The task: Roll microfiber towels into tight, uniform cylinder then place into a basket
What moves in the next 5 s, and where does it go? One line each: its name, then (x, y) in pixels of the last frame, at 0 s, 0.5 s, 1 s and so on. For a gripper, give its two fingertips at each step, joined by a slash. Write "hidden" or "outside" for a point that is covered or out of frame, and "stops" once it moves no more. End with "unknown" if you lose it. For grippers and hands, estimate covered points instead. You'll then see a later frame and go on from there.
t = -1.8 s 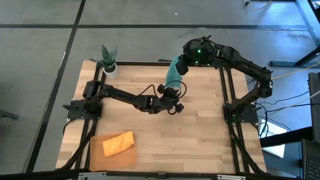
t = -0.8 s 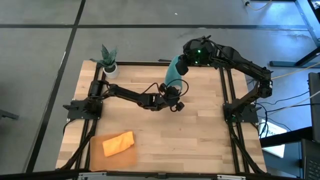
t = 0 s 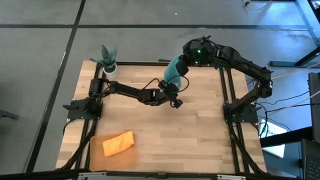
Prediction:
teal microfiber towel: (173, 73) (173, 78) (173, 83) (170, 82) (168, 81) (166, 79) (163, 81) (159, 92) (154, 102) (154, 106) (154, 106)
robot's left gripper: (178, 89)/(178, 89) (172, 89)/(172, 89) (157, 80)/(157, 80) (145, 70)/(145, 70) (142, 67)/(142, 67) (144, 69)/(144, 69) (140, 61)/(140, 61) (137, 85)/(137, 85) (134, 112)/(134, 112) (131, 119)/(131, 119) (130, 109)/(130, 109)
robot's right gripper: (179, 57)/(179, 57) (182, 63)/(182, 63) (185, 70)/(186, 70) (187, 79)/(187, 79) (186, 78)/(187, 78) (185, 76)/(185, 76) (183, 67)/(183, 67) (181, 89)/(181, 89) (180, 110)/(180, 110) (178, 114)/(178, 114) (174, 106)/(174, 106)

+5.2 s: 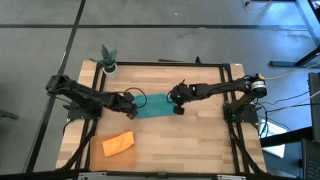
robot's left gripper: (130, 106)/(130, 106) (129, 101)/(129, 101) (129, 98)/(130, 99) (130, 98)/(132, 100) (132, 102)/(133, 103) (133, 106)/(134, 107) (136, 114)/(136, 115) (141, 115)/(141, 117) (135, 107)/(136, 109) (135, 113)/(136, 115) (140, 118)/(141, 120)
robot's right gripper: (173, 101)/(173, 100) (172, 97)/(172, 97) (171, 97)/(171, 95) (168, 108)/(169, 103) (170, 116)/(171, 111) (170, 113)/(171, 108) (170, 101)/(173, 97) (162, 102)/(164, 98) (150, 110)/(150, 105) (153, 111)/(153, 106) (155, 102)/(156, 97)

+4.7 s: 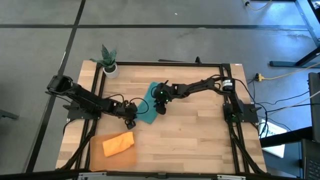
robot's left gripper: (136, 116)/(137, 117) (144, 119)/(144, 121) (144, 116)/(145, 117) (142, 113)/(143, 114) (142, 113)/(142, 115) (142, 113)/(142, 115) (140, 114)/(140, 116) (138, 117)/(138, 120) (138, 116)/(138, 118) stops
robot's right gripper: (154, 107)/(155, 102) (155, 101)/(156, 96) (158, 107)/(158, 102) (161, 116)/(159, 111) (161, 121)/(159, 116) (161, 120)/(159, 116) (159, 119)/(159, 119) (158, 119)/(158, 119) (155, 116)/(155, 116) (152, 113)/(152, 113) (152, 113)/(152, 112)

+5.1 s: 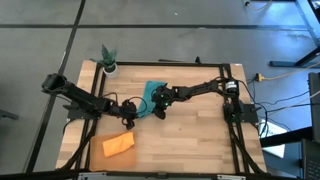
robot's right gripper: (152, 113)/(152, 112) (152, 113)/(152, 112) (151, 112)/(151, 112) (150, 111)/(150, 111) (150, 111)/(150, 111) (150, 111)/(150, 111) (152, 116)/(152, 116) (157, 118)/(157, 118) (158, 117)/(158, 117) (160, 112)/(160, 112) (160, 110)/(160, 110)

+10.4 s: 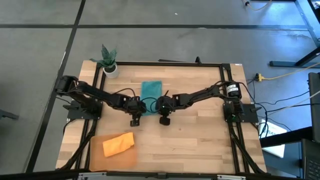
teal microfiber towel: (151, 98) (152, 98) (152, 98) (152, 96) (152, 96) (152, 97) (151, 98) (151, 97) (152, 95) (153, 91) (154, 92)
robot's left gripper: (143, 113)/(143, 115) (141, 113)/(141, 115) (141, 112)/(141, 114) (141, 109)/(141, 111) (142, 110)/(142, 111) (142, 110)/(142, 110) (139, 112)/(139, 112) (139, 109)/(139, 109) (142, 106)/(142, 106) (146, 101)/(146, 101) (147, 102)/(147, 102)
robot's right gripper: (159, 113)/(159, 113) (157, 113)/(157, 113) (157, 108)/(157, 108) (157, 104)/(157, 104) (157, 103)/(157, 103) (157, 103)/(157, 103) (157, 108)/(157, 108) (158, 106)/(158, 106) (161, 102)/(161, 102) (164, 97)/(164, 97) (163, 100)/(164, 99)

